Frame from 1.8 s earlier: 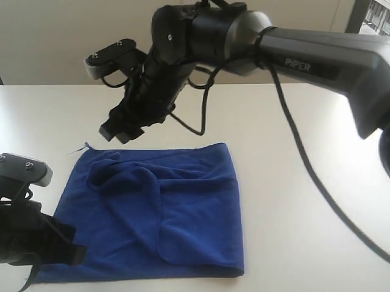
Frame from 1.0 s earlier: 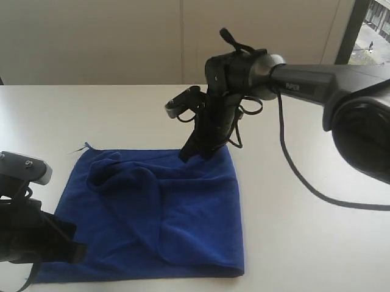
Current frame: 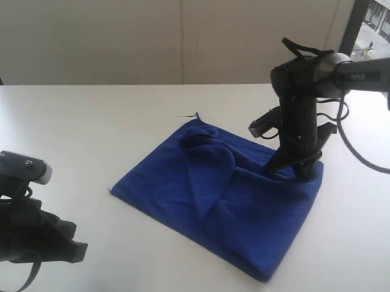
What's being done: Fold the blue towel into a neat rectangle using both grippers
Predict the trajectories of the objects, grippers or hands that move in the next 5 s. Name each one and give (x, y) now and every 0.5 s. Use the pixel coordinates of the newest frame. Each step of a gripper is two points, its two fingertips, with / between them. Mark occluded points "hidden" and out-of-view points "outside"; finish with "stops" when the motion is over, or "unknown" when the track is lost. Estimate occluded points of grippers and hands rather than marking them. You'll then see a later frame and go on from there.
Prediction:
blue towel: (224, 195) (224, 195) (224, 195) (222, 197) (218, 200) (208, 212) (196, 228) (196, 228) (204, 222) (211, 219) (216, 217)
robot's right gripper: (301, 180)/(303, 179) (328, 212)/(330, 211) (319, 207)/(321, 205) (264, 209)/(264, 209) (266, 234)/(266, 234) (225, 273)/(225, 273) (170, 254)/(170, 254) (214, 163)/(214, 163) (217, 169)/(217, 169) (253, 167)/(253, 166) (254, 132)/(254, 132)

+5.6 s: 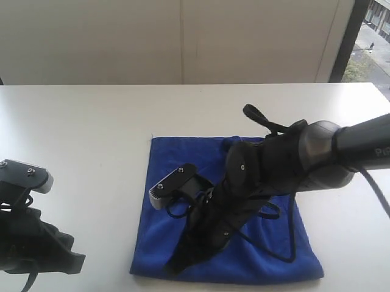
blue towel: (223, 214) (216, 223) (212, 228) stops
robot's left gripper: (74, 220)/(77, 220) (74, 220)/(77, 220) (98, 181)/(101, 182) (177, 168)/(179, 170) (215, 183)/(217, 185) (210, 180)/(225, 203) (220, 187)/(236, 212) (221, 183)/(237, 208) (226, 187)/(233, 198) (224, 185)/(226, 188) (190, 162)/(192, 165)
robot's right gripper: (186, 256)/(186, 256) (173, 287)/(173, 287) (246, 196)/(246, 196) (286, 219)/(286, 219) (301, 233)/(301, 233) (291, 254)/(292, 254) (292, 256)/(292, 256) (284, 264)/(285, 264) (286, 277)/(287, 277) stops

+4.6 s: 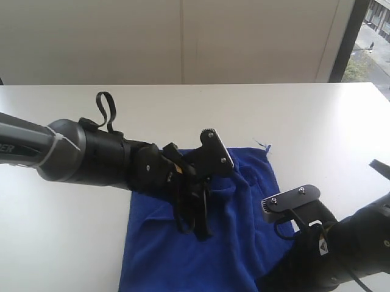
robot's left gripper: (216, 180)/(218, 182) (184, 159)/(186, 161) (160, 141)/(162, 143) (149, 133)/(151, 135) (149, 136)/(151, 138) (142, 128)/(157, 139) (137, 102)/(160, 118) (161, 205)/(162, 206) (157, 232)/(159, 234) stops
robot's right gripper: (286, 277)/(287, 277) (286, 277)/(287, 277) (286, 277)/(287, 277) (285, 271)/(285, 271) (284, 258)/(284, 258) (284, 259)/(284, 259) (283, 255)/(283, 255) (274, 151)/(274, 151) (253, 164)/(253, 164) (250, 183)/(251, 163) (245, 185)/(240, 165)

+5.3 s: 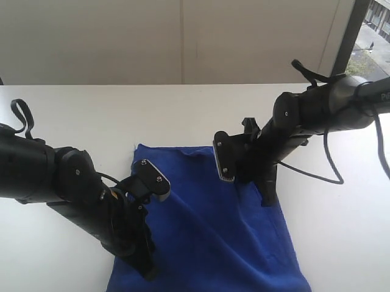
blue towel: (207, 224) (207, 223) (207, 221) (208, 221) (207, 222) (207, 223) (207, 223) (207, 223) (203, 223) (199, 223) (198, 223)
robot's left gripper: (156, 233)/(158, 234) (156, 233)/(158, 234) (156, 233)/(158, 235) (156, 234)/(158, 235) (156, 236)/(157, 237) (156, 236)/(158, 237) (161, 190)/(163, 192) (167, 169)/(169, 170) (168, 186)/(169, 187) (148, 178)/(150, 179) (138, 208)/(140, 209)
robot's right gripper: (242, 184)/(239, 171) (239, 153)/(239, 152) (260, 135)/(259, 134) (262, 139)/(262, 139) (251, 148)/(251, 141) (259, 147)/(260, 121) (272, 111)/(286, 103) (246, 202)/(246, 202) (251, 238)/(251, 238) (250, 238)/(251, 238) (234, 171)/(234, 171)

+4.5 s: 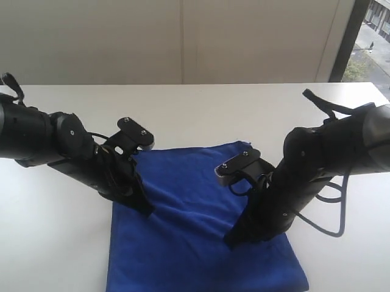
blue towel: (199, 223) (198, 223) (198, 223) (198, 223) (198, 222) (198, 222) (198, 222) (198, 222) (194, 222) (189, 222) (186, 221)
robot's left gripper: (148, 178)/(150, 179) (138, 208)/(140, 209) (134, 213)/(136, 214) (134, 213)/(136, 214) (134, 215)/(136, 217) (133, 192)/(135, 193) (140, 245)/(141, 247) (136, 264)/(138, 266) (122, 255)/(123, 257) (127, 229)/(128, 231) (120, 256)/(120, 259)
robot's right gripper: (250, 238)/(251, 238) (234, 171)/(234, 171) (229, 154)/(229, 154) (228, 158)/(228, 158) (229, 157)/(229, 156) (231, 132)/(231, 132) (257, 165)/(257, 165) (268, 175)/(268, 175) (267, 186)/(267, 186) (266, 196)/(266, 196) (268, 249)/(268, 249)

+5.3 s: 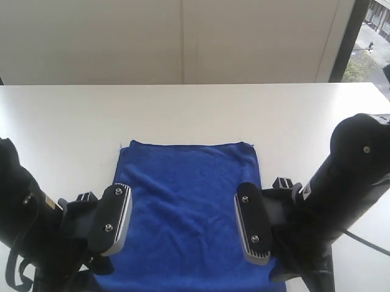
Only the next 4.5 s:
blue towel: (186, 221) (186, 221) (186, 221) (186, 221) (186, 221) (186, 221) (186, 221) (186, 222) (187, 225) (185, 230)
robot's left gripper: (119, 247)/(118, 274) (104, 243)/(103, 285) (104, 247)/(103, 288) (104, 252)/outside (105, 252)/(104, 290) (105, 251)/(105, 287) (105, 252)/(105, 284) (105, 253)/(105, 282) (105, 265)/(105, 269) outside
robot's right gripper: (274, 281)/(268, 257) outside/(265, 256) outside/(266, 269) outside/(266, 268) outside/(265, 267) outside/(266, 278) outside/(265, 275) outside/(264, 271) (269, 288)/(269, 286) outside/(288, 290)

